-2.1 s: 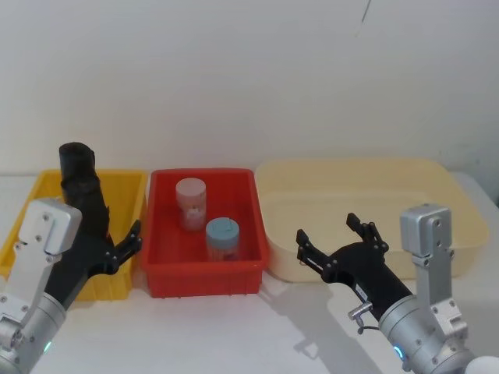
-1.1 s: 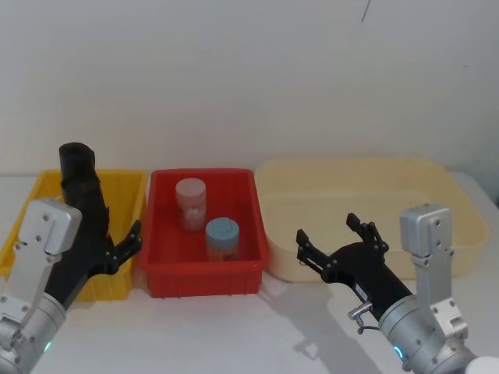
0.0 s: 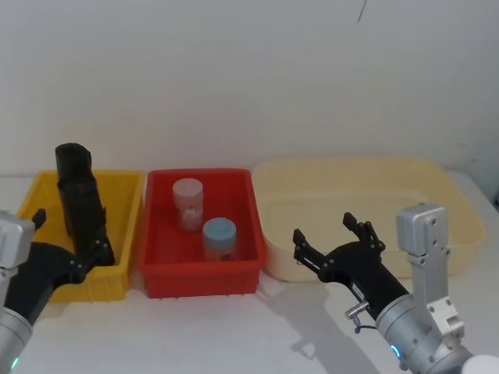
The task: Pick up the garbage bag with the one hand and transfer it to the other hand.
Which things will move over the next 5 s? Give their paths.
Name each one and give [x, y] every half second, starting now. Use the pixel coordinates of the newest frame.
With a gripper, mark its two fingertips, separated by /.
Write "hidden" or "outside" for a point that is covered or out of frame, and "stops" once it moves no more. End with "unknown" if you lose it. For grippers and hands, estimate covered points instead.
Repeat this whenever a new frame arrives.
black garbage bag roll: [87, 222] [87, 222] [87, 222] [87, 222] [98, 203] [113, 179] [128, 154] [183, 150] [235, 161] [257, 166] [263, 167]
robot's left gripper: [51, 209]/[108, 227] [52, 204]/[106, 218] [57, 194]/[109, 207] [64, 185]/[111, 197] [73, 180]/[102, 186] [80, 159]/[108, 166] [115, 109]/[143, 121] [180, 100]/[204, 116] [240, 117]/[259, 133] [263, 122]/[281, 138] [271, 122]/[289, 140]
robot's right gripper: [296, 230]/[345, 213] [296, 230]/[345, 213] [296, 230]/[345, 213] [296, 230]/[345, 213] [296, 230]/[345, 213] [296, 230]/[345, 213] [296, 230]/[345, 213] [296, 230]/[345, 213] [296, 230]/[345, 213] [296, 230]/[345, 213] [281, 221]/[329, 203]

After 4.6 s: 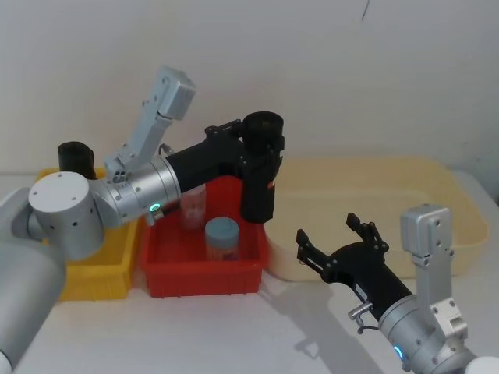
black garbage bag roll: [260, 167] [264, 168] [267, 168] [267, 168] [264, 168] [264, 168] [264, 168] [264, 168] [268, 165] [273, 162] [312, 144]
robot's left gripper: [266, 122]/[284, 139] [272, 123]/[290, 140] [273, 123]/[291, 140] [274, 123]/[292, 140] [274, 123]/[292, 140] [274, 123]/[292, 140] [274, 123]/[292, 140] [274, 123]/[292, 140] [274, 123]/[292, 140] [268, 118]/[298, 147] [267, 117]/[299, 148]
robot's right gripper: [296, 229]/[345, 213] [274, 219]/[323, 200] [255, 208]/[304, 189] [244, 205]/[292, 185] [239, 198]/[286, 179] [241, 191]/[287, 174] [241, 185]/[286, 171] [242, 179]/[281, 168] [251, 174]/[273, 168] [257, 171]/[279, 165] [289, 153]/[311, 150]

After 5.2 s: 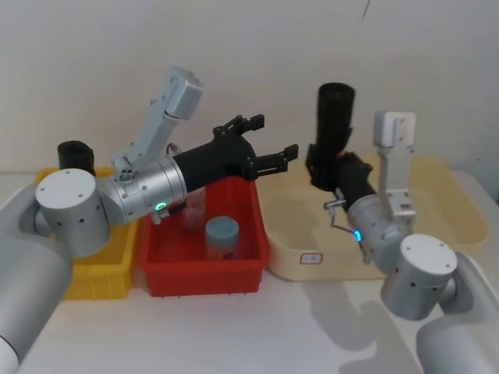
black garbage bag roll: [331, 136] [373, 184] [405, 209] [397, 204] [395, 204] stops
robot's left gripper: [267, 117]/[299, 148] [267, 117]/[299, 148] [264, 116]/[297, 147] [229, 113]/[266, 142] [170, 114]/[215, 143] [89, 122]/[146, 149] [36, 128]/[102, 155] [19, 129]/[89, 156] [14, 130]/[85, 156] stops
robot's right gripper: [310, 143]/[332, 142] [367, 127]/[399, 129] [389, 102]/[441, 102] [359, 85]/[413, 76] [294, 119]/[345, 100] [251, 150]/[299, 127] [219, 173]/[265, 144] [197, 211]/[237, 176] [187, 235]/[226, 199] [183, 239]/[221, 205] [183, 234]/[221, 203]

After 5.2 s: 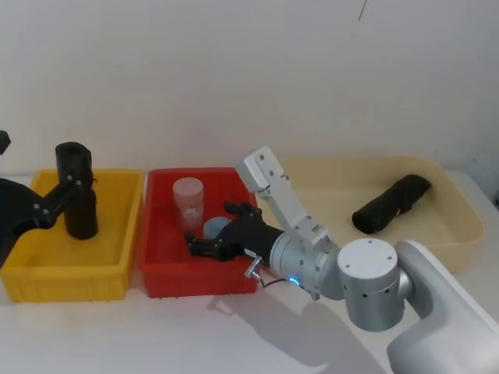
small jar with blue lid: [221, 240] [221, 240] [221, 240] [221, 240] [221, 240] [223, 220] [225, 200] [263, 165] [292, 155] [294, 189] [296, 223]
robot's right gripper: [185, 233]/[223, 202] [195, 231]/[232, 201] [198, 236]/[233, 205] [194, 242]/[229, 211] [198, 239]/[232, 212] [203, 234]/[228, 215] [205, 197]/[232, 181] [246, 130]/[276, 118] [282, 138]/[312, 126] [289, 177]/[317, 163] [288, 192]/[327, 172]

